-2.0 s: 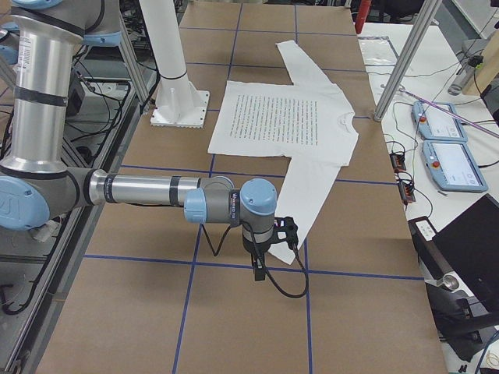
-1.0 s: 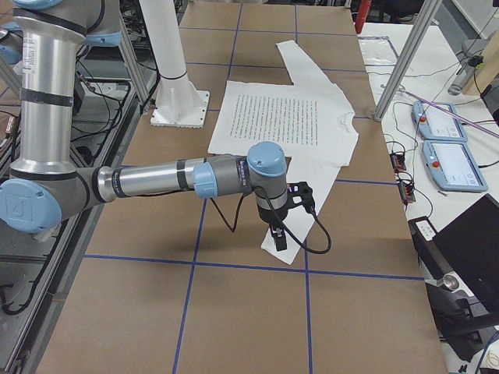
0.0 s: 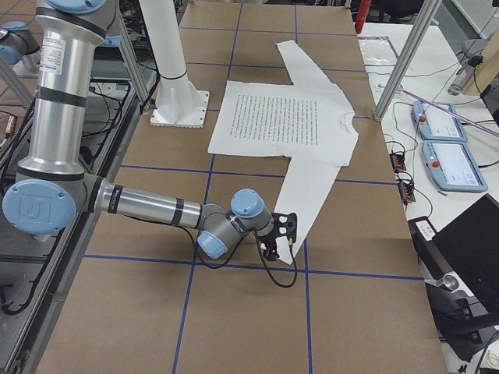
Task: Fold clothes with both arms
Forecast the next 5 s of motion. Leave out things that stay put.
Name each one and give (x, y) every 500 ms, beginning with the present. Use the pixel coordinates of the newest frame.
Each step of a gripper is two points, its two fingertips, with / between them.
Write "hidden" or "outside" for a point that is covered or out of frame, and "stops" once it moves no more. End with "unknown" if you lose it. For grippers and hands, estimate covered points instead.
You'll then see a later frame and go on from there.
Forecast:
white long-sleeved shirt: (294, 134) (294, 134) (294, 134) (294, 134) (294, 134) (294, 133) (291, 127) (289, 121) (287, 116) stops
robot's right gripper: (279, 235)/(277, 257) (278, 235)/(276, 251) (276, 239)/(274, 250) (272, 243)/(271, 253) (270, 248)/(270, 250) (277, 234)/(277, 235) (307, 168)/(307, 168) (322, 101)/(322, 101) (320, 67)/(320, 67) (304, 58)/(304, 62) (306, 57)/(307, 68)

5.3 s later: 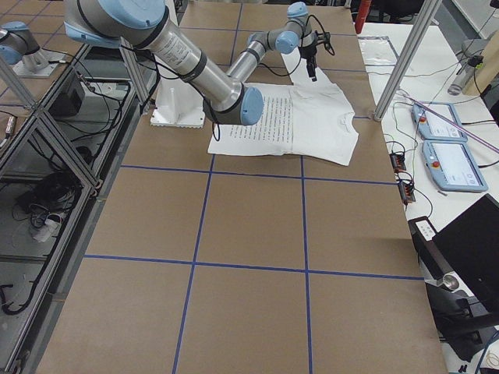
robot's left gripper: outside (293, 12)/(286, 19) (287, 29)/(279, 36) (284, 36)/(276, 42) (281, 40)/(275, 45) (280, 42)/(275, 46) (279, 44)/(279, 44) (285, 39)/(285, 39) (309, 31)/(309, 31) (310, 59)/(310, 59) (299, 104)/(299, 104)
robot's right gripper: (314, 69)/(314, 81) (311, 104)/(315, 118) (298, 137)/(305, 154) (295, 143)/(302, 159) stops

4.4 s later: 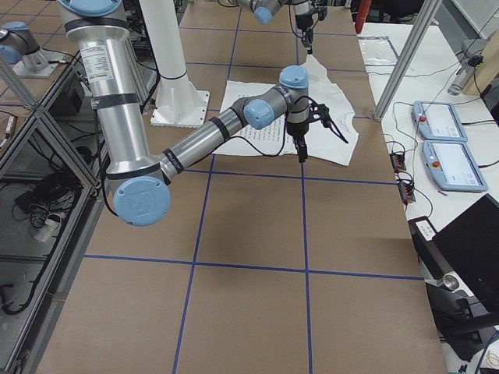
robot's left gripper: (310, 54)/(310, 54) (301, 100)/(301, 100) (289, 117)/(289, 117) (285, 105)/(281, 110) (273, 81)/(266, 88) (254, 74)/(248, 82) (234, 78)/(229, 86) (229, 81)/(226, 86) (226, 77)/(226, 77) (226, 80)/(225, 82) (229, 80)/(227, 84)
robot's right gripper: (296, 144)/(302, 161) (298, 145)/(303, 163) (299, 145)/(304, 163) (297, 139)/(298, 158) (264, 135)/(262, 152) (226, 136)/(222, 151) (216, 135)/(211, 151) stops

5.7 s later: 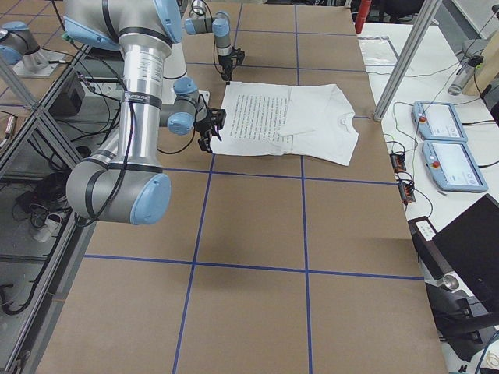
white long-sleeved shirt: (285, 122) (285, 121) (285, 121) (285, 121) (285, 121) (285, 120) (286, 119) (287, 117) (289, 115) (291, 114) (294, 116)
robot's left gripper: (230, 82)/(228, 85) (229, 83)/(229, 83) (229, 80)/(229, 80) (228, 80)/(228, 80) (228, 80)/(228, 80) (228, 80)/(228, 80) (227, 73)/(226, 73) (221, 41)/(221, 41) (256, 36)/(256, 36) (293, 50)/(293, 50) (312, 66)/(312, 66)
robot's right gripper: (215, 137)/(211, 153) (215, 139)/(211, 154) (213, 141)/(210, 155) (211, 145)/(209, 155) (211, 146)/(210, 154) (212, 149)/(212, 150) (214, 142)/(214, 142) (208, 116)/(208, 116) (241, 102)/(241, 103) (288, 110)/(288, 111) (319, 124)/(319, 124)

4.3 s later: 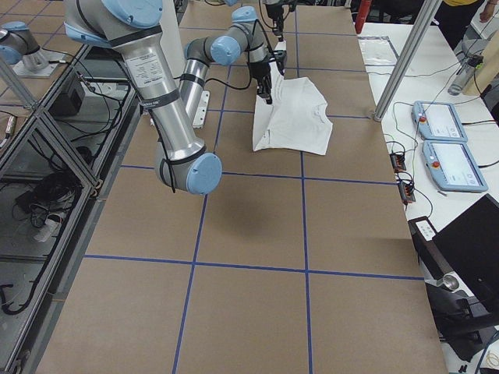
white long-sleeved shirt: (290, 114) (293, 115) (295, 117) (297, 119) (297, 119) (297, 119) (296, 119) (295, 117) (295, 113) (303, 107) (311, 101)
robot's left gripper: (280, 42)/(280, 42) (307, 62)/(307, 62) (316, 65)/(316, 65) (317, 66)/(316, 69) (297, 60)/(292, 69) (274, 76)/(270, 84) (272, 81)/(269, 88) (271, 84)/(271, 85) (284, 75)/(284, 76) (324, 65)/(324, 67) (341, 62)/(338, 68)
robot's right gripper: (270, 104)/(270, 104) (310, 120)/(310, 120) (325, 128)/(324, 128) (326, 132)/(325, 135) (326, 122)/(324, 134) (324, 120)/(323, 133) (324, 120)/(323, 132) (324, 119)/(323, 131) (324, 117)/(323, 130) (322, 115)/(321, 128) (314, 109)/(311, 122)

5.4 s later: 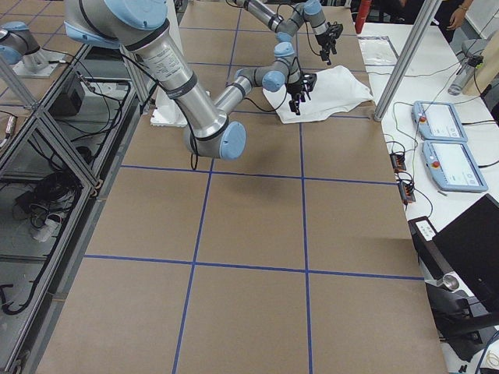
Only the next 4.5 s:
robot's left gripper: (334, 55)/(329, 65) (333, 54)/(327, 64) (332, 54)/(327, 64) (332, 54)/(327, 64) (332, 54)/(327, 64) (332, 54)/(327, 64) (322, 58)/(319, 66) (277, 72)/(277, 76) (261, 86)/(264, 90) (268, 86)/(270, 89)
robot's right gripper: (303, 103)/(299, 115) (295, 108)/(291, 118) (291, 113)/(288, 122) (289, 116)/(286, 124) (288, 120)/(287, 123) (289, 120)/(288, 121) (289, 111)/(288, 112) stops

